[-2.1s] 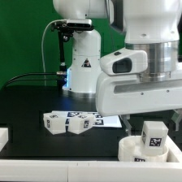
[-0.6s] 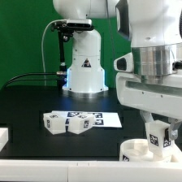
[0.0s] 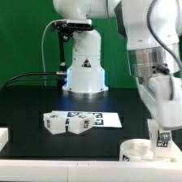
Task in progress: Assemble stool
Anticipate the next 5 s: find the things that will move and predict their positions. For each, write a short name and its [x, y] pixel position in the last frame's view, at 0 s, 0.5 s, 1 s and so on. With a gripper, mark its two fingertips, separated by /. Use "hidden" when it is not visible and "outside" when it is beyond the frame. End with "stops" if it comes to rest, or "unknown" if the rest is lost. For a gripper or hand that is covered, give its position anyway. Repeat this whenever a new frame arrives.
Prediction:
gripper: [160, 132]/[164, 138] [162, 131]/[162, 139] [153, 118]/[170, 126] [148, 119]/[178, 123] [148, 121]/outside [152, 123]/[180, 117] [154, 132]/[175, 123] [152, 141]/[169, 130] [154, 137]/[168, 134] [153, 136]/[171, 136] [155, 133]/[170, 136]

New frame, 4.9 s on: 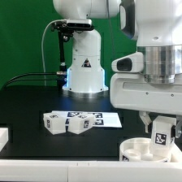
white stool leg with tags: [162, 138] [163, 140] [166, 141] [166, 141] [166, 141] [166, 141] [166, 141] [163, 141] stops
gripper: [154, 133]/[172, 136] [157, 133]/[170, 137] [160, 133]/[171, 138] [156, 122]/outside [154, 124]/outside [157, 125]/outside [166, 128]/[177, 120] [171, 131]/[170, 120] outside/[166, 114] [178, 125]/[160, 114] [171, 138]/[155, 124]

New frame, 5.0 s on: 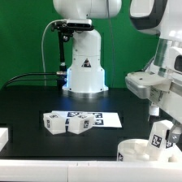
white stool leg with tags: [162, 141] [164, 141] [164, 141] [160, 141] [154, 140] [146, 141] [137, 142] [133, 142] stops
gripper: [171, 138]/[155, 124] [166, 137]/[158, 128] [158, 135]/[161, 130] [154, 133]/[166, 130] [145, 131]/[162, 132] [141, 130]/[159, 133] [136, 131]/[150, 137] [134, 129]/[145, 136] [123, 110]/[146, 119] [122, 112]/[146, 121] [105, 103]/[133, 108]

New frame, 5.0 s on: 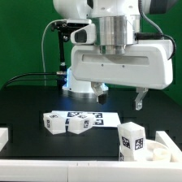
white stool leg with tags: [81, 123] [81, 123] [81, 123] [81, 123] [81, 123] [81, 123] [82, 123] [87, 122] [89, 122] stops
gripper: [105, 103]/[133, 108] [96, 108]/[123, 112] [93, 104]/[118, 108] [80, 109]/[103, 112] [79, 111]/[101, 115] [73, 114]/[93, 118] [77, 122]/[91, 126] [84, 120]/[97, 121] [82, 121]/[96, 122] [82, 118]/[107, 117] [80, 120]/[104, 120]

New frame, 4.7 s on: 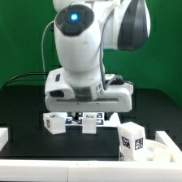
white stool leg with tags: [90, 123] [90, 123] [90, 123] [90, 122] [93, 116] [104, 109] [121, 101] [136, 99] [147, 108] [158, 117] [165, 125]
gripper: [79, 119]/[105, 119] [79, 121]/[104, 121] [80, 121]/[105, 122] [78, 123]/[102, 125] [82, 123]/[98, 125] [92, 103]/[106, 103] [103, 100]/[118, 100] [120, 97]/[136, 96] [145, 101]/[163, 101] [157, 104]/[175, 103] [155, 119]/[173, 118]

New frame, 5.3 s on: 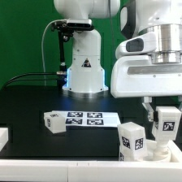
white stool leg with tags: [166, 128] [167, 130] [167, 131] [162, 134] [166, 136] [167, 137] [166, 136] [164, 136] [162, 135] stops
gripper: [158, 120]/[176, 120] [159, 123]/[177, 122] [159, 123]/[177, 123] [154, 127]/[172, 127] [159, 130]/[177, 130] [153, 128]/outside [148, 127]/outside [150, 129]/[180, 129] [154, 129]/[173, 131] [155, 128]/[169, 132] [157, 128]/[166, 133]

